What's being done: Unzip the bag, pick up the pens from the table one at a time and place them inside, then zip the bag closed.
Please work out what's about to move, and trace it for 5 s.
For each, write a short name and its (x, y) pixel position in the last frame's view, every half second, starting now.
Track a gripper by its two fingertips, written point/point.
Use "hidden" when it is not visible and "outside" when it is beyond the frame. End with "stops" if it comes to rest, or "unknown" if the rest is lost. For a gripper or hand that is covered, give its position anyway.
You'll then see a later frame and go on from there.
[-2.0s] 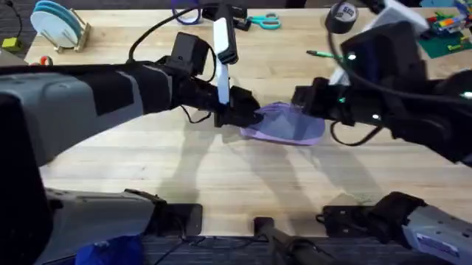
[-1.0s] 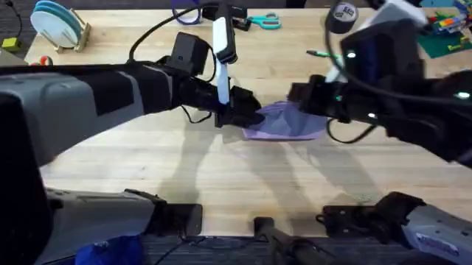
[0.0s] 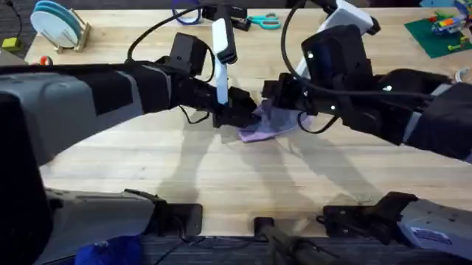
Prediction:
purple mesh zipper bag: (276, 117) (268, 113) (269, 105) (271, 100) stops
robot's right gripper: (265, 91)/(265, 91) (260, 77)/(260, 77) (272, 61)/(272, 61) (279, 49)/(279, 49) outside (292, 10)/(292, 10) (284, 27)/(316, 36) (286, 42)/(318, 49) (287, 62)/(319, 63) (293, 68)/(328, 62) (291, 46)/(328, 34)

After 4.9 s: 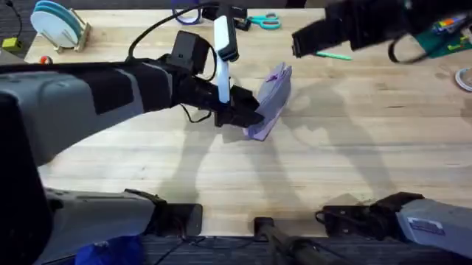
robot's right gripper: (295, 48)/(333, 37) (274, 36)/(306, 17) (265, 51)/(292, 30) (262, 70)/(282, 47) (260, 82)/(277, 62) (260, 87)/(276, 68) (264, 85)/(274, 73) (270, 81)/(272, 79) (271, 80)/(271, 80) (274, 71)/(274, 71) (281, 63)/(281, 63)

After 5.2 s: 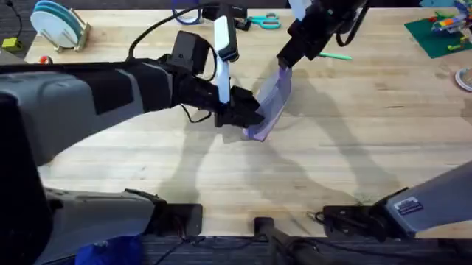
robot's right gripper: (282, 63)/(282, 63) (277, 67)/(277, 67) (265, 78)/(265, 78) (274, 69)/(279, 59) (271, 80)/(290, 44) (259, 71)/(281, 38) (265, 67)/(288, 42) (261, 84)/(281, 63) (265, 89)/(281, 71) (268, 85)/(274, 78) (271, 81)/(271, 81)

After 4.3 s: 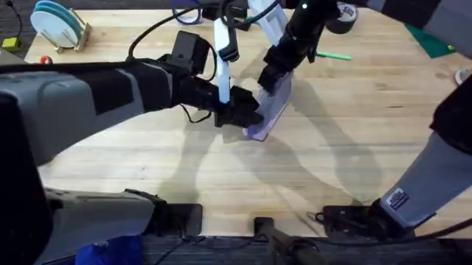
purple mesh zipper bag: (270, 104) (272, 104) (275, 105) (277, 105) (278, 109) (278, 113) stops
robot's right gripper: (267, 87)/(278, 75) (271, 81)/(271, 81) (273, 75)/(273, 75) (278, 72)/(278, 72) (279, 79)/(279, 79) (284, 94)/(284, 94) (277, 101)/(277, 101) (259, 106)/(259, 106) (251, 108)/(251, 108) (249, 107)/(249, 107) (250, 108)/(279, 89)

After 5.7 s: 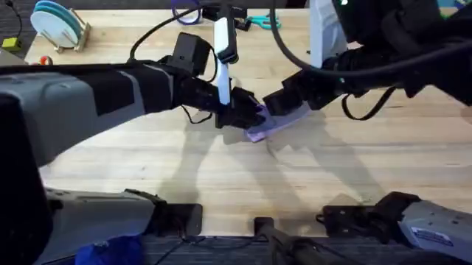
robot's left gripper: (265, 116)/(265, 117) (264, 102)/(269, 131) (260, 92)/(269, 123) (233, 92)/(254, 127) (219, 100)/(246, 132) (219, 100)/(246, 132) (219, 100)/(246, 132) (217, 99)/(245, 131) (217, 99)/(245, 131) (217, 99)/(245, 131) (217, 103)/(244, 135)
robot's right gripper: (272, 100)/(305, 81) (276, 97)/(309, 78) (286, 93)/(319, 67) (302, 84)/(333, 51) (307, 87)/(323, 39) (310, 89)/(320, 38) (310, 96)/(318, 46) (302, 96)/(307, 45) (293, 111)/(289, 73) (304, 89)/(298, 48) (307, 68)/(306, 65)

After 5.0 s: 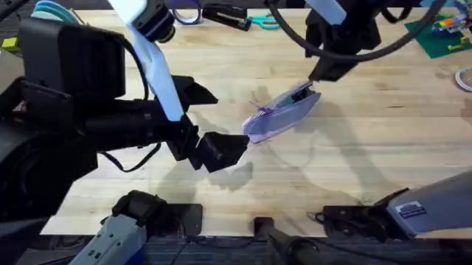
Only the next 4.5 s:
robot's right gripper: (307, 68)/(306, 65) (309, 78)/(309, 78) (295, 91)/(295, 91) (287, 101)/(287, 101) (281, 107)/(281, 107) (281, 108)/(280, 108) (287, 124)/(275, 94) (287, 124)/(275, 94) (287, 124)/(275, 94) (292, 112)/(285, 74)

